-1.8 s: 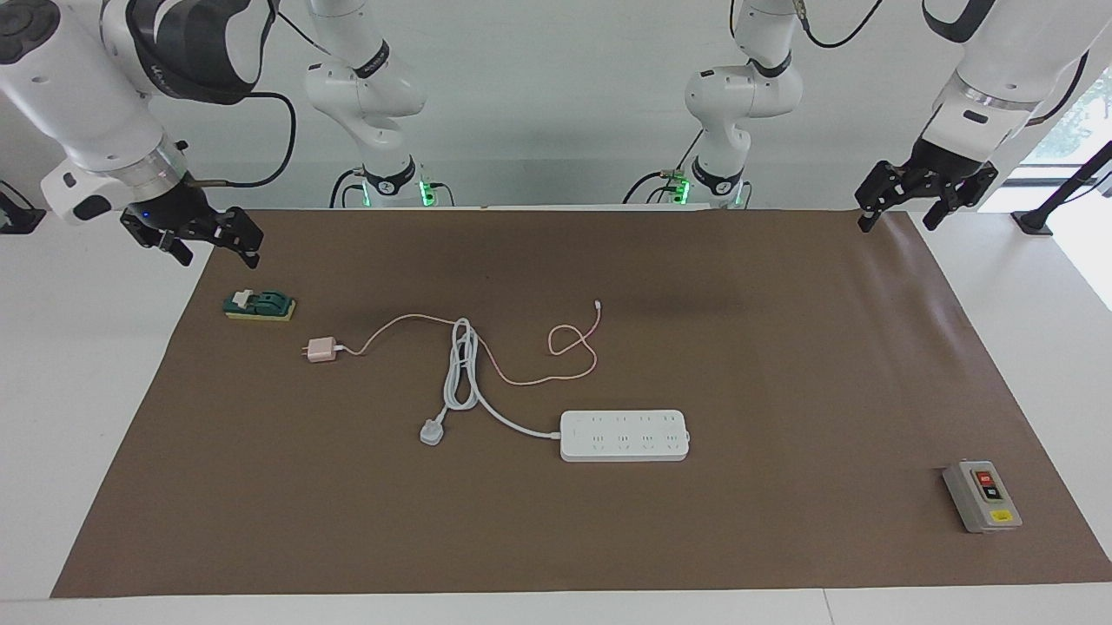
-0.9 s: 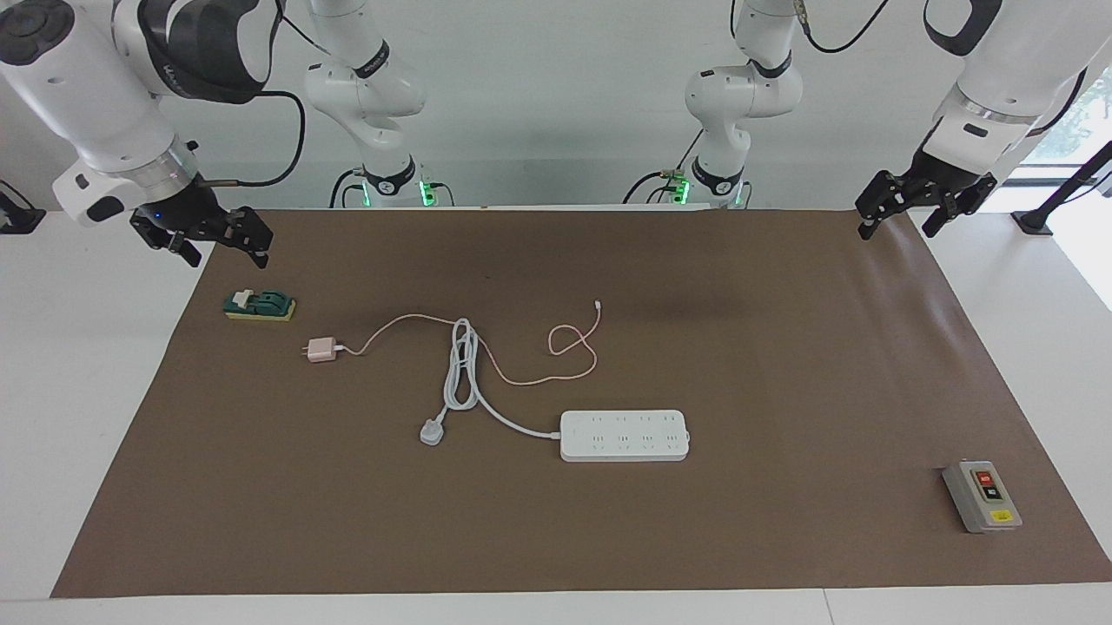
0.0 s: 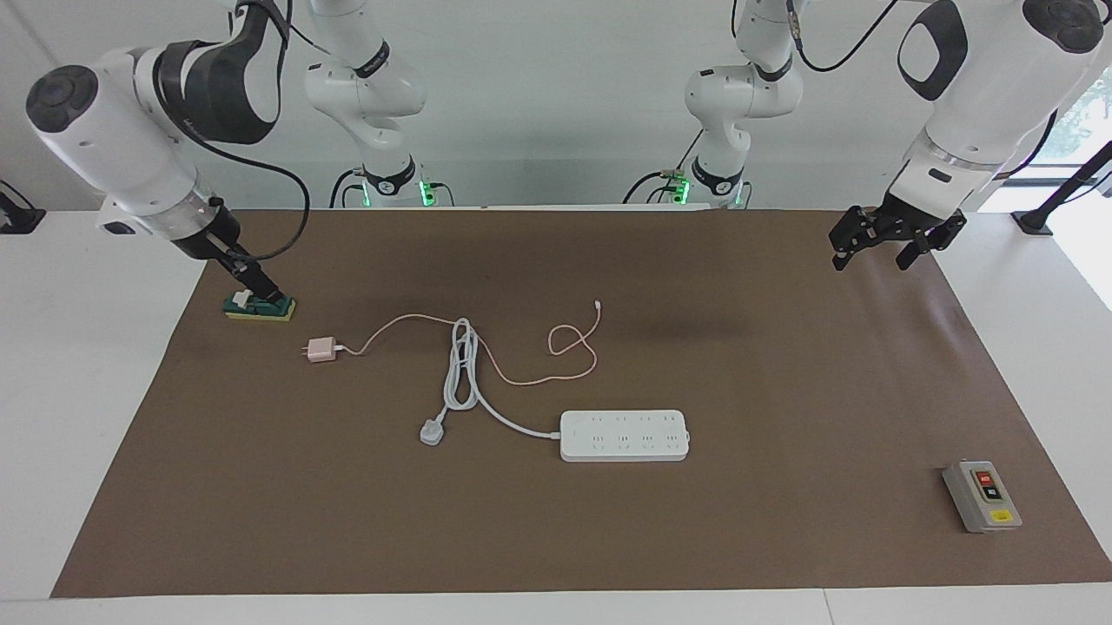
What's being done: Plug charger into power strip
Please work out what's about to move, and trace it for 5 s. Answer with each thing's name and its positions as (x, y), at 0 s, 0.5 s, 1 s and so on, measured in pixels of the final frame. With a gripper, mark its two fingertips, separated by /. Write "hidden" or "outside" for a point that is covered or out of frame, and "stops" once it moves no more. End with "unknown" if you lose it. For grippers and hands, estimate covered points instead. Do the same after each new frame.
pink charger with cable: (321, 349) (321, 349) (321, 349) (321, 349) (321, 349) (321, 349) (321, 349) (331, 342) (355, 329) (402, 312) (455, 307)
robot's left gripper: (841, 264)/(899, 263) (774, 256)/(824, 267) (701, 253)/(729, 278) (681, 254)/(680, 287) (662, 261)/(654, 292) (650, 268)/(639, 299) (625, 279)/(620, 310) (611, 279)/(607, 311) (610, 292)/(607, 324) stops
robot's right gripper: (243, 264)/(275, 296) (298, 297)/(304, 337) (299, 310)/(292, 353) (301, 317)/(295, 360) (308, 327)/(304, 369) (314, 328)/(311, 368) (317, 330)/(315, 367) (323, 341)/(323, 360) (344, 324)/(344, 345) (400, 305)/(400, 326) (444, 301)/(443, 324)

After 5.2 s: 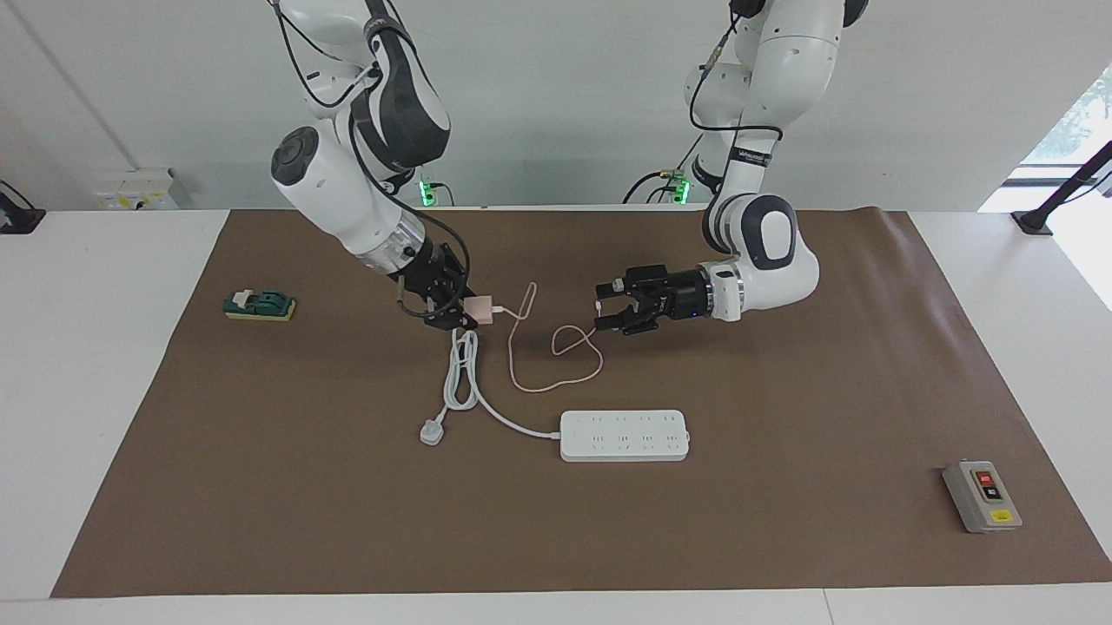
pink charger with cable: (478, 309) (524, 307) (554, 304) (566, 308) (566, 311) (564, 312) (564, 312) (565, 314) (599, 319) (636, 304) (668, 277)
robot's left gripper: (601, 294)/(599, 324) (591, 298)/(589, 328) (582, 304)/(582, 335) (576, 311)/(576, 342) (579, 306)/(578, 338) (578, 303)/(577, 335) (571, 316)/(571, 327) (571, 316)/(571, 327) (607, 325)/(608, 336) (641, 309)/(647, 317) (676, 279)/(688, 283)
robot's right gripper: (471, 303)/(471, 326) (520, 303)/(520, 324) (554, 296)/(553, 317) (560, 304)/(560, 325) (559, 306)/(558, 327) (558, 306)/(557, 328) (558, 307)/(557, 328) (557, 305)/(556, 331) (536, 302)/(533, 346) (469, 300)/(483, 339) (402, 290)/(427, 324)

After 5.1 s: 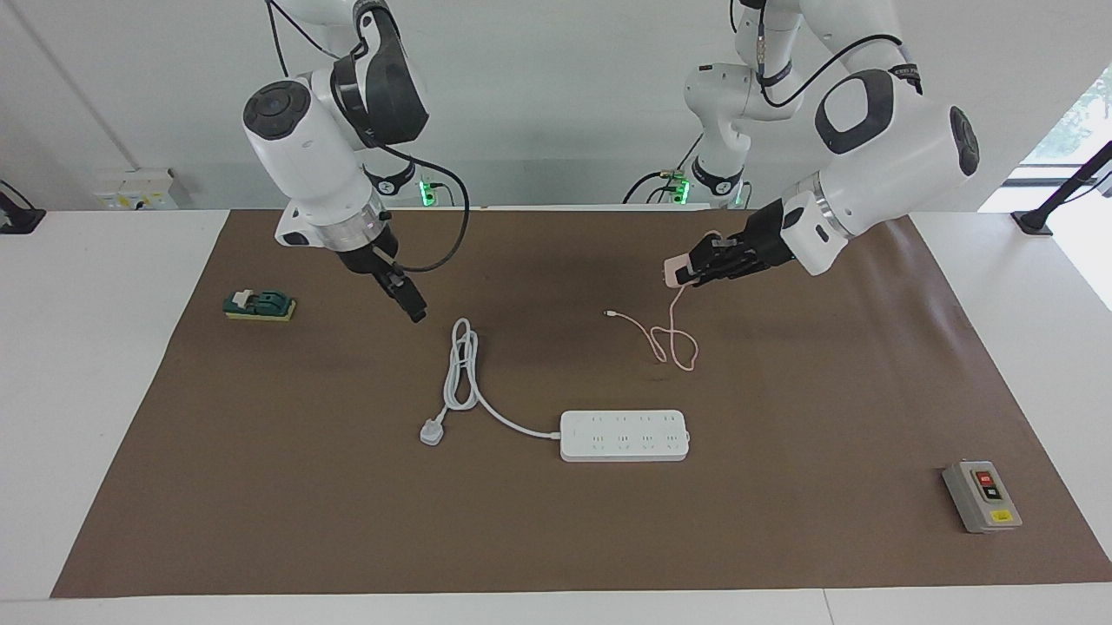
pink charger with cable: (678, 269) (706, 279) (704, 275) (711, 280) (720, 288) (692, 331) (665, 373) (663, 391) (665, 404) (673, 408) (676, 411)
robot's left gripper: (682, 278)/(694, 281) (713, 287)/(728, 287) (712, 283)/(726, 279) (710, 281)/(723, 274) (734, 296)/(744, 285) (700, 343)/(704, 328) (680, 382)/(678, 366) (674, 399)/(672, 383) (679, 412)/(677, 396) (686, 416)/(684, 400) (690, 418)/(689, 402)
robot's right gripper: (389, 285)/(419, 317) (326, 256)/(365, 280) (302, 235)/(342, 260) (301, 228)/(341, 252) (302, 227)/(342, 251) (295, 230)/(339, 252) (270, 236)/(322, 251) (233, 239)/(289, 248) stops

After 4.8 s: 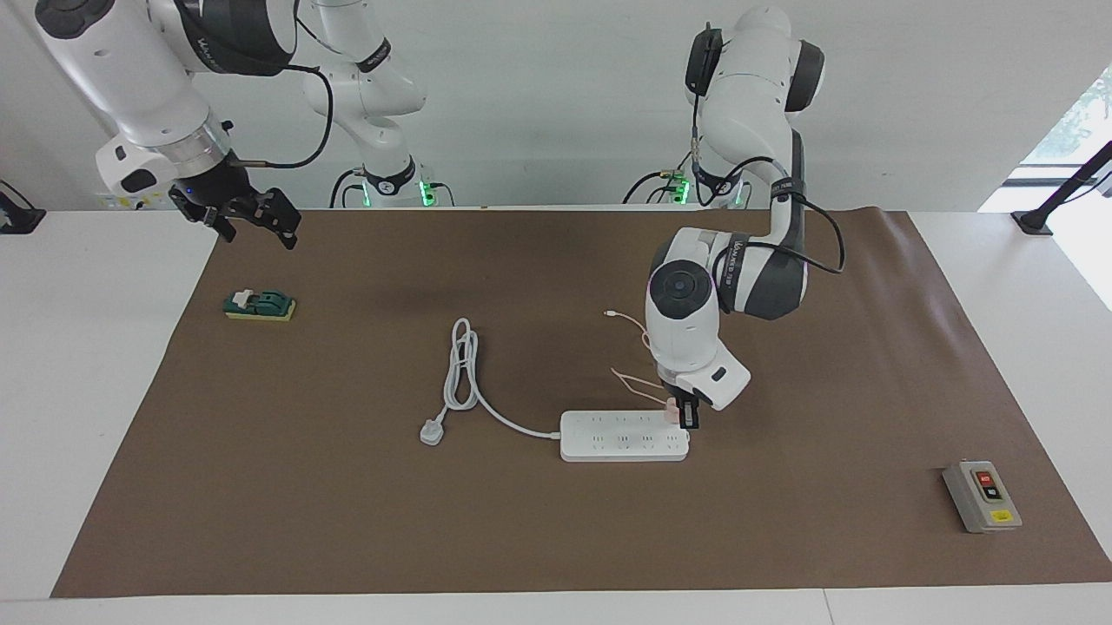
robot's left gripper: (689, 417)/(688, 401) (690, 420)/(689, 404) (689, 424)/(688, 408) (686, 425)/(685, 409) (686, 423)/(685, 407) (687, 415)/(686, 400) (687, 415)/(685, 400) (686, 415)/(684, 400) (682, 420)/(681, 404) (682, 420)/(681, 405) (715, 415)/(711, 371)

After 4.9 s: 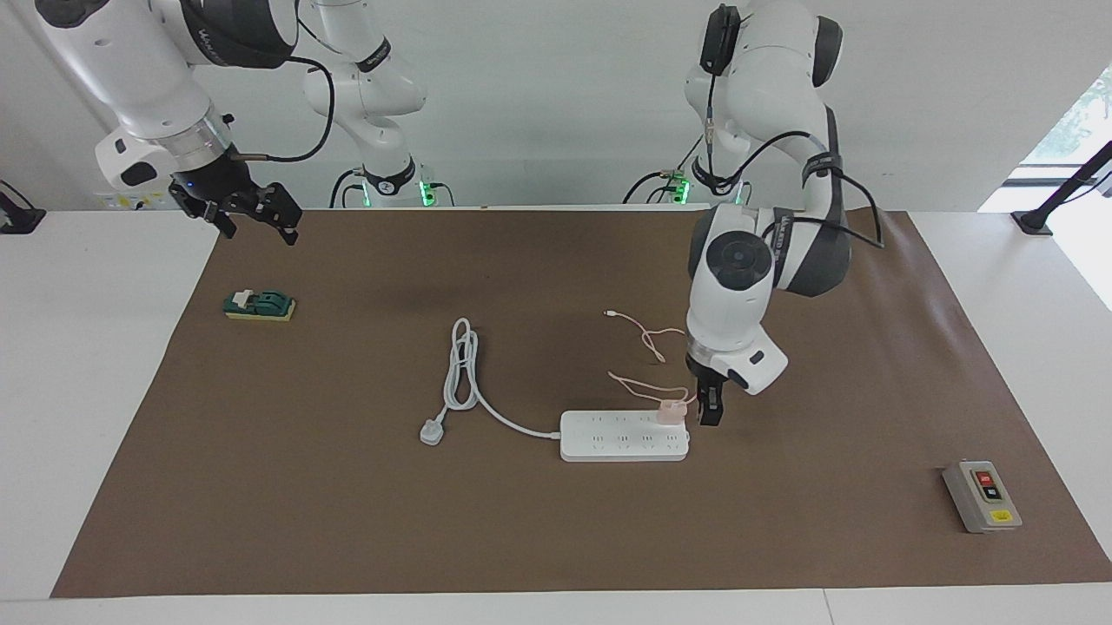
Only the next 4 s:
robot's left gripper: (707, 416)/(704, 376) (748, 383)/(754, 335) (835, 310)/(870, 276) (850, 240)/(896, 220) (845, 232)/(892, 213) (856, 237)/(904, 220) (843, 239)/(899, 233) (831, 237)/(887, 238) (828, 235)/(884, 235)

